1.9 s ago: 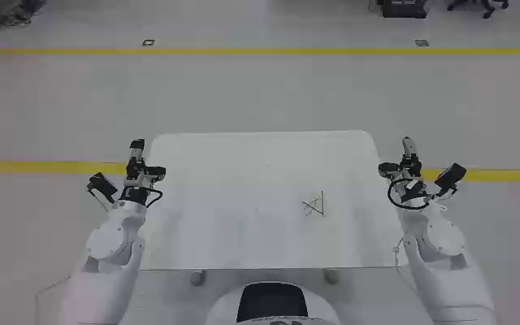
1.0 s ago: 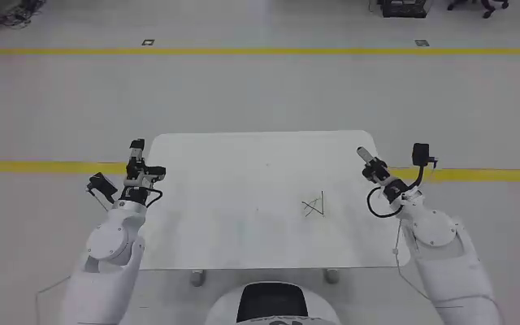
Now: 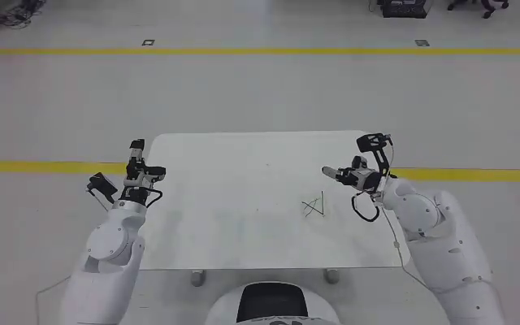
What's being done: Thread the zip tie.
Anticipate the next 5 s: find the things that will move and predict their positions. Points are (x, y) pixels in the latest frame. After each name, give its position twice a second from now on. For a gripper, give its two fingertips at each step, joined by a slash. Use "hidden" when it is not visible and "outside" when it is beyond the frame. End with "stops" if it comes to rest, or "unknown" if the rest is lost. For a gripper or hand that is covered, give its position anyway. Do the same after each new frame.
robot's right gripper: (321, 170)/(354, 163) (317, 172)/(352, 161) (315, 178)/(353, 159) (309, 192)/(340, 162) (307, 194)/(336, 161) (303, 200)/(327, 166) (302, 208)/(324, 177) (302, 209)/(323, 178) (300, 212)/(322, 183) stops

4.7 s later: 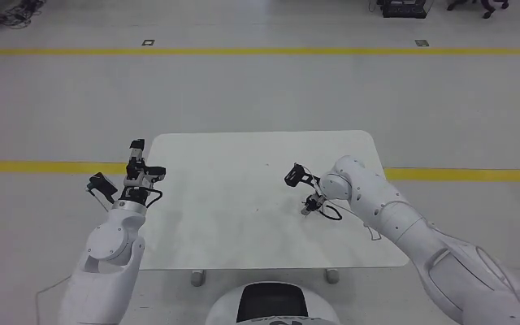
robot's right gripper: (301, 215)/(322, 186) (301, 213)/(324, 185) (304, 210)/(321, 189) (306, 209)/(319, 193) (306, 210)/(317, 196) (307, 210)/(314, 200) (307, 211)/(313, 204) stops

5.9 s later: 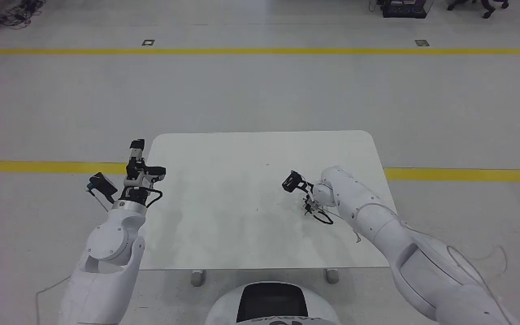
robot's right gripper: (306, 208)/(311, 201) (308, 209)/(312, 203) (306, 209)/(311, 203) (307, 208)/(313, 201) (308, 208)/(311, 204) (308, 204)/(309, 204) (307, 200)/(307, 200) (309, 196)/(309, 196) (311, 194)/(311, 194) (308, 197)/(309, 197) (313, 199)/(313, 199)

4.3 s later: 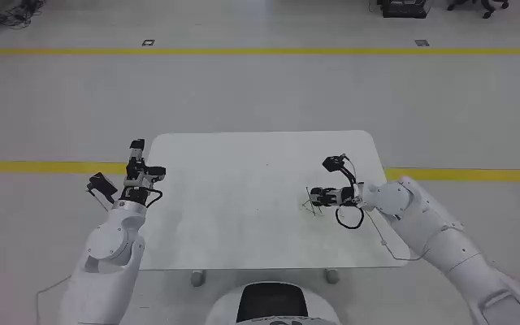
black zip tie: (310, 201) (314, 204) (318, 204) (319, 202) (318, 201) (315, 197) (313, 193) (310, 190) (305, 186) (301, 181) (297, 181)
robot's left gripper: (158, 169)/(138, 141) (158, 169)/(138, 141) (158, 169)/(138, 141) (158, 169)/(138, 141) (159, 169)/(139, 141) (197, 176)/(186, 150) (228, 190)/(223, 166) (251, 202)/(256, 181) (280, 212)/(290, 193) (281, 211)/(291, 192) (281, 204)/(289, 185)
robot's right gripper: (308, 197)/(309, 197) (307, 197)/(307, 197) (319, 201)/(319, 201) (317, 195)/(317, 195) (317, 195)/(317, 195) (314, 190)/(314, 190) (312, 184)/(312, 185) (312, 185)/(312, 185) (304, 180)/(304, 181) (302, 176)/(302, 176) (299, 175)/(299, 176)

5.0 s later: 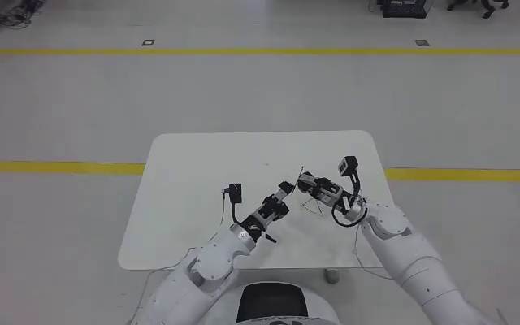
black zip tie: (297, 181) (292, 183) (292, 184) (292, 185) (292, 185) (291, 186) (291, 187) (290, 190) (289, 193) (291, 198) (291, 209)
robot's left gripper: (281, 204)/(289, 185) (283, 201)/(291, 183) (282, 200)/(289, 183) (286, 197)/(291, 186) (287, 195)/(291, 188) (287, 194)/(290, 189) (287, 195)/(289, 190) (287, 196)/(289, 192) (287, 194)/(287, 194) (291, 203)/(291, 203) (288, 209)/(288, 209)
robot's right gripper: (299, 175)/(299, 176) (294, 177)/(294, 177) (294, 179)/(294, 180) (294, 179)/(294, 180) (293, 180)/(293, 180) (293, 181)/(293, 181) (291, 183)/(291, 183) (291, 184)/(291, 184) (292, 185)/(292, 185) (308, 179)/(303, 198) (318, 184)/(313, 205)

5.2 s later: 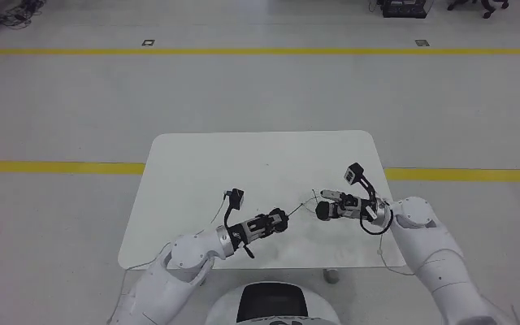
black zip tie: (289, 214) (292, 216) (292, 223) (292, 223) (291, 222) (291, 222) (292, 224) (294, 226) stops
robot's left gripper: (286, 216)/(286, 216) (289, 216)/(289, 216) (289, 223)/(289, 223) (288, 222)/(288, 222) (287, 223)/(287, 223) (285, 223)/(285, 222) (287, 227)/(287, 227) (287, 229)/(287, 229) (287, 229)/(287, 229) (287, 228)/(287, 228) (283, 236)/(285, 214)
robot's right gripper: (323, 191)/(316, 211) (322, 195)/(314, 217) (317, 198)/(308, 220) (316, 198)/(307, 221) (316, 203)/(307, 225) (319, 203)/(308, 226) (310, 212)/(305, 224) (308, 217)/(306, 223) stops

